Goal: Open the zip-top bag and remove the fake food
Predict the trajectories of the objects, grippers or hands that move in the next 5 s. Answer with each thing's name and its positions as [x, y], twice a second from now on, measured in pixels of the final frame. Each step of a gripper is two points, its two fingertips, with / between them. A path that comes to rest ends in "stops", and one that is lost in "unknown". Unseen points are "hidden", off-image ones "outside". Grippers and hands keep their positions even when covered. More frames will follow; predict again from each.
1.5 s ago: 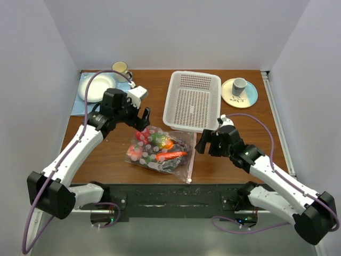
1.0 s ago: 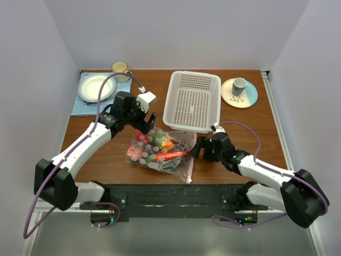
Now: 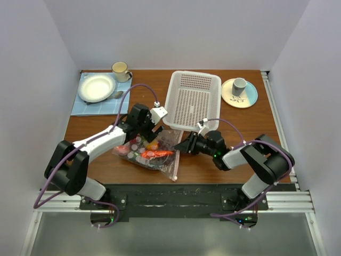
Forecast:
clear dotted zip-top bag of fake food: [150, 151] [146, 152] [143, 153] [141, 153] [139, 147] [138, 138] [135, 122] [130, 116] [131, 115] [132, 119] [136, 135]
orange toy carrot: [155, 154] [152, 155] [148, 157] [146, 156] [143, 147] [140, 138] [133, 120] [124, 115] [123, 114] [126, 119] [135, 139]
bunch of purple toy grapes: [166, 146] [162, 146] [159, 147] [157, 146] [154, 142] [152, 135] hidden hidden hidden hidden hidden
orange and green toy mango: [151, 144] [147, 146] [142, 149] [141, 148] [137, 141] [136, 135] hidden hidden hidden hidden hidden
robot's left gripper: [143, 121]/[154, 134] [138, 121]/[150, 135] [134, 125]/[145, 137] [133, 125]/[144, 137] [131, 111]/[145, 125] [123, 104]/[140, 120] [112, 113]/[130, 129] [114, 125]/[131, 139] [113, 115]/[130, 126] [124, 113]/[124, 113] [127, 113]/[127, 113]
robot's right gripper: [174, 147]/[177, 147] [175, 140]/[176, 140] [174, 156]/[182, 157] [167, 165]/[172, 166] [164, 156]/[164, 156] [157, 135]/[157, 135] [143, 112]/[143, 112] [128, 112]/[128, 112] [129, 112]/[129, 112] [129, 111]/[129, 111] [155, 117]/[170, 106]

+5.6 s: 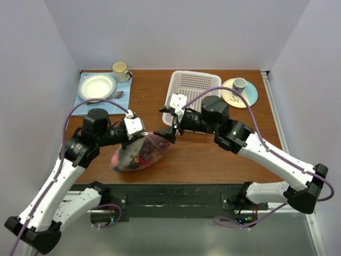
clear dotted zip-top bag of fake food: [140, 153] [141, 152] [142, 152] [142, 151] [142, 150] [141, 149] [137, 146] [133, 142] [133, 138] [133, 137] [134, 141]
orange toy carrot: [140, 159] [136, 160] [136, 160] [136, 160] [136, 160] [136, 158] [135, 151] [134, 139] [134, 136] stops
bunch of purple toy grapes: [152, 148] [152, 149] [152, 150] [152, 149] [152, 148] [152, 146] [150, 143] [148, 139] [146, 137] [144, 137] [144, 140]
orange and green toy mango: [151, 156] [150, 157] [150, 157] [150, 157] [150, 157] [150, 155] [148, 151] [145, 148] stops
robot's left gripper: [145, 134]/[145, 134] [140, 135]/[140, 135] [141, 136]/[141, 136] [141, 135]/[141, 135] [141, 127]/[142, 136] [143, 130]/[143, 130] [141, 124]/[141, 124] [139, 122]/[139, 122] [136, 120]/[136, 120] [130, 113]/[130, 113] [132, 121]/[132, 121]
robot's right gripper: [154, 131]/[159, 110] [147, 135]/[149, 118] [139, 134]/[140, 122] [138, 128]/[138, 126] [139, 127]/[139, 125] [139, 126]/[139, 124] [140, 122]/[140, 120] [158, 117]/[158, 115] [171, 122]/[171, 120] [174, 127]/[184, 115] [161, 113]/[172, 99]

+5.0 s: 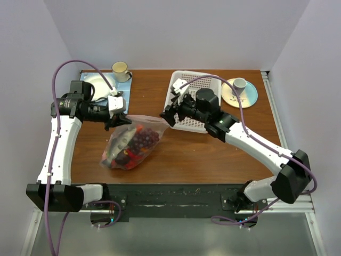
clear dotted zip-top bag of fake food: [134, 141] [134, 142] [136, 139] [137, 133] [133, 139] [131, 144] [136, 148] [140, 155] [129, 142] [127, 141] [129, 146]
orange toy carrot: [133, 136] [133, 136] hidden [143, 124] hidden [136, 139] [139, 144] [140, 155] [131, 147] [128, 148] [128, 154]
bunch of purple toy grapes: [144, 140] [145, 141] [146, 141] [146, 138] [142, 144] [143, 147] [148, 151] [153, 159] [144, 149] [143, 145] [145, 145]
orange and green toy mango: [143, 149] [143, 149] hidden hidden hidden hidden [140, 140] [143, 144] [135, 133] [133, 130] [136, 132]
robot's left gripper: [132, 121]/[132, 121] [132, 122]/[132, 122] [136, 117]/[136, 119] [121, 115]/[125, 124] [117, 96]/[122, 112] [104, 106]/[110, 115] [115, 126]/[120, 135] [119, 128]/[126, 137] [113, 120]/[113, 120] [108, 129]/[108, 129] [106, 133]/[106, 133]
robot's right gripper: [160, 114]/[171, 100] [153, 121]/[162, 108] [144, 124]/[144, 124] [150, 115]/[150, 115] [138, 133]/[138, 133] [139, 127]/[139, 127] [146, 142]/[146, 142] [154, 158]/[154, 158] [148, 151]/[148, 151] [146, 153]/[155, 141] [167, 152]/[167, 151]

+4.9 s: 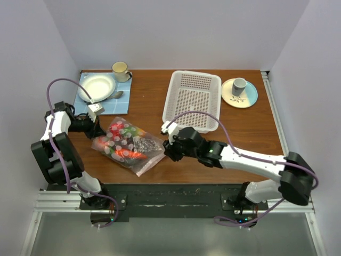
clear dotted zip-top bag of fake food: [128, 146] [127, 145] [124, 145] [122, 143] [125, 143] [122, 143] [122, 143] [126, 143] [129, 143] stops
orange toy carrot: [128, 154] [128, 153] [127, 153] [124, 153] [129, 152] [126, 152] [129, 150] [142, 148] [163, 143] [187, 116] [187, 113]
bunch of purple toy grapes: [145, 145] [144, 145] [142, 144] [137, 143] [141, 141] [138, 141] [136, 141] [137, 141] [139, 141] stops
robot's right gripper: [164, 153]/[167, 149] [165, 165]/[168, 160] [148, 163]/[158, 150] [137, 158]/[147, 145] [150, 160]/[153, 157] [140, 159]/[150, 145] [131, 159]/[139, 146] [142, 158]/[144, 155] [176, 159]/[179, 157] [197, 127]/[201, 125] [184, 121]/[201, 114]

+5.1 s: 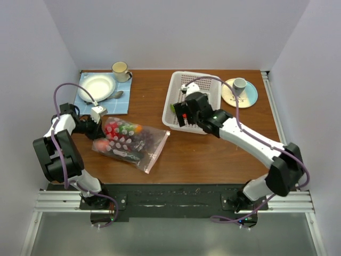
clear dotted zip-top bag of fake food: [131, 144] [130, 144] [127, 143] [124, 142] [123, 141] [123, 142] [126, 144] [130, 146] stops
bunch of purple toy grapes: [141, 142] [141, 142] [140, 142] [138, 142] [136, 142] [137, 142] [145, 146] [164, 143] [184, 120] [192, 98] [198, 99]
orange and green toy mango: [134, 129] [134, 129] [134, 129] [133, 129] [131, 129] [132, 129] [136, 132] [139, 139] [138, 143] stops
robot's right gripper: [181, 117]/[199, 111] [166, 150]/[168, 149] [162, 152]/[165, 150] [139, 149]/[151, 138] [139, 150]/[152, 139] [142, 146]/[144, 144] [154, 148]/[154, 148] [173, 150]/[173, 150] [189, 119]/[189, 119] [191, 93]/[191, 93] [188, 91]/[206, 88]

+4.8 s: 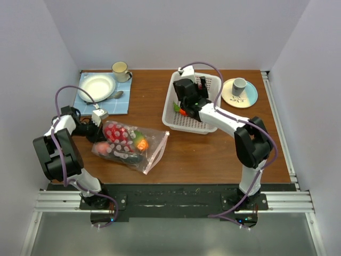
clear dotted zip-top bag of fake food: [131, 146] [130, 146] [130, 146] [127, 145] [123, 143] [122, 143] [123, 144] [126, 146] [129, 145] stops
orange and green toy mango: [140, 142] [140, 142] [140, 142] [139, 141] [137, 140] [136, 140] [138, 143] [151, 145] [186, 112] [182, 115] [184, 118]
robot's right gripper: [186, 91]/[204, 88] [189, 115]/[189, 115] [171, 149]/[171, 149] [153, 148]/[154, 147] [132, 150]/[144, 140] [129, 146]/[141, 136] [133, 148]/[141, 141] [151, 154]/[159, 145] [186, 119]/[198, 115] [176, 109]/[191, 103] [166, 148]/[166, 148]

